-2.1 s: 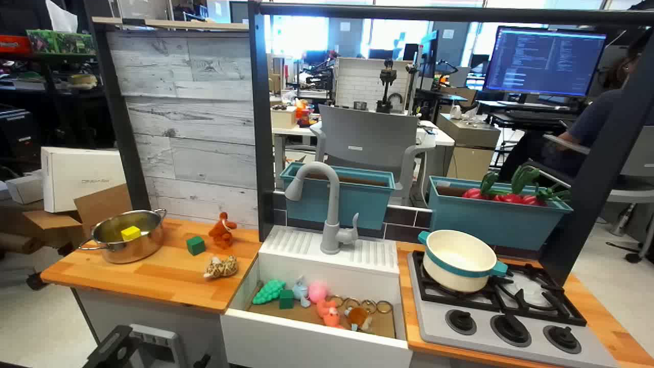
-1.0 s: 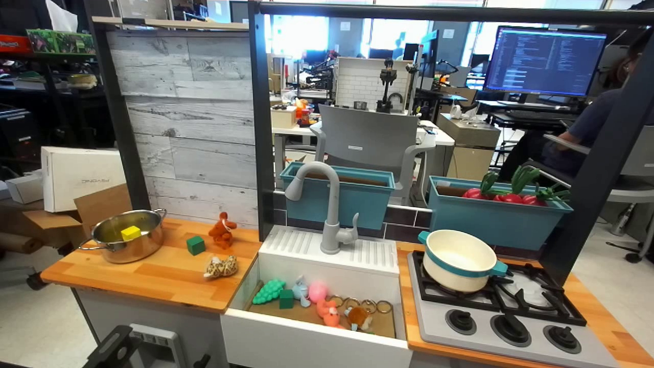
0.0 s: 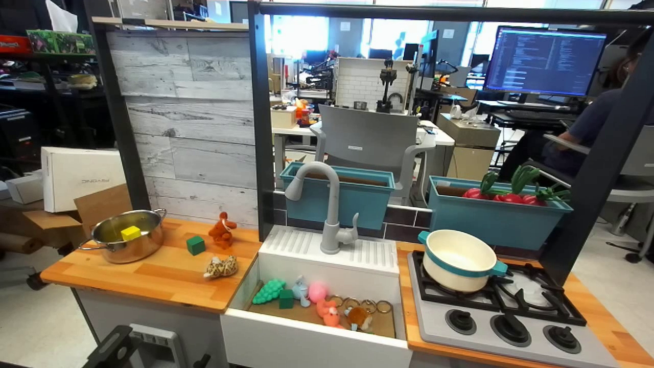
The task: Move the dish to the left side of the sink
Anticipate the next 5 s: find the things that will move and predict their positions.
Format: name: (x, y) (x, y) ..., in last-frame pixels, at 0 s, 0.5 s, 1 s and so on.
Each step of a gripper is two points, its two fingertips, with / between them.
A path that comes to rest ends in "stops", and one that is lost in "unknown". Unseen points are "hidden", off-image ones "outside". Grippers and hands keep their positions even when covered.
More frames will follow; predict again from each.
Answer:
gripper: outside outside outside (126, 33)/(88, 20) (303, 118)/(270, 102) (392, 187)/(358, 167) (442, 216)/(401, 200) (474, 226)/(420, 219) (455, 242)/(404, 236) (454, 241)/(405, 242) (451, 251)/(403, 251)

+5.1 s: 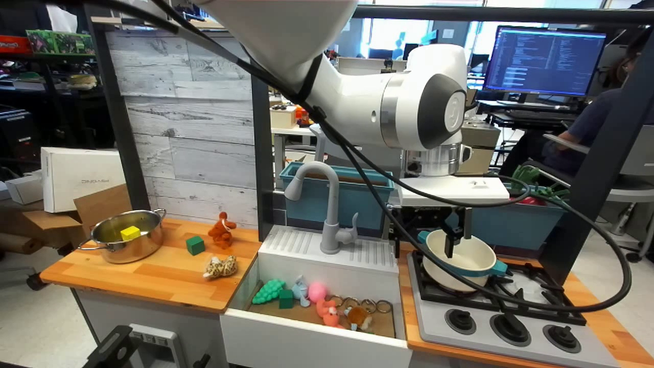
cream pot with teal rim: (461, 262) (462, 265) (461, 265) (461, 266) (461, 266) (459, 268) (456, 277) (448, 278) (414, 255) (385, 242) (374, 249)
gripper: (446, 256)/(398, 256) (440, 261)/(392, 261) (454, 264)/(404, 261) (457, 265)/(405, 258) (455, 248)/(407, 243) (451, 263)/(405, 256) (428, 283)/(409, 279) (416, 279)/(414, 279) (384, 252)/(382, 252) (350, 240)/(348, 239) (344, 249)/(342, 249)

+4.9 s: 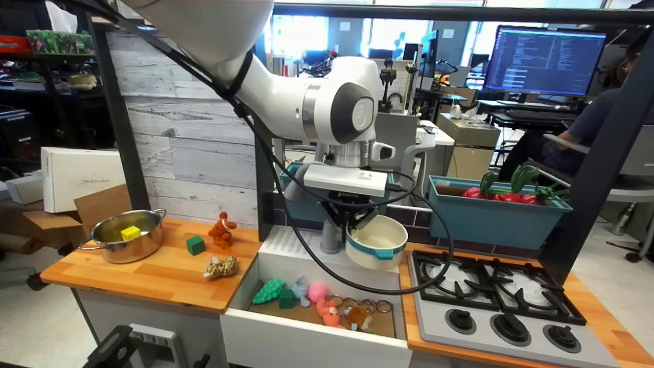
cream pot with teal rim: (376, 242) (370, 266) (365, 273) (355, 280) (301, 238) (271, 220) (244, 213) (222, 224) (200, 235) (180, 245) (182, 251)
gripper: (347, 242)/(345, 242) (343, 268)/(341, 268) (338, 271)/(335, 270) (325, 273)/(322, 272) (271, 237)/(268, 237) (244, 218)/(241, 217) (212, 220)/(209, 220) (194, 234)/(192, 235) (172, 251)/(168, 252) (138, 258)/(134, 259) (149, 269)/(146, 270)

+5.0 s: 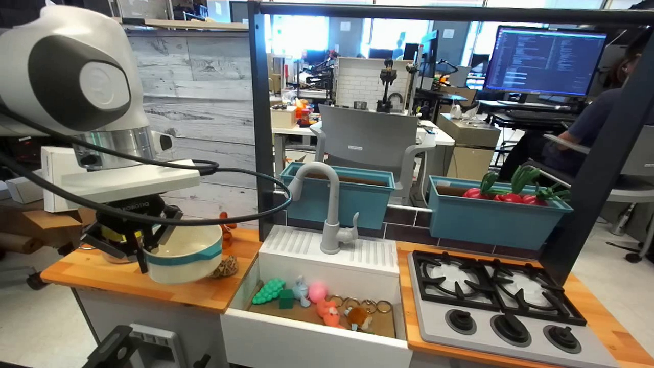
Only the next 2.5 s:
cream pot with teal rim: (182, 251) (186, 238) (185, 235) (187, 250) stops
orange plush toy: (222, 231) (222, 231) (223, 231) (228, 231) (238, 234) (238, 234)
spotted beige plush toy: (221, 268) (221, 268) (223, 267) (230, 265) stops
gripper: (149, 269)/(146, 270) (161, 249)/(158, 250) (157, 243)/(154, 244) (171, 237)/(150, 244) stops

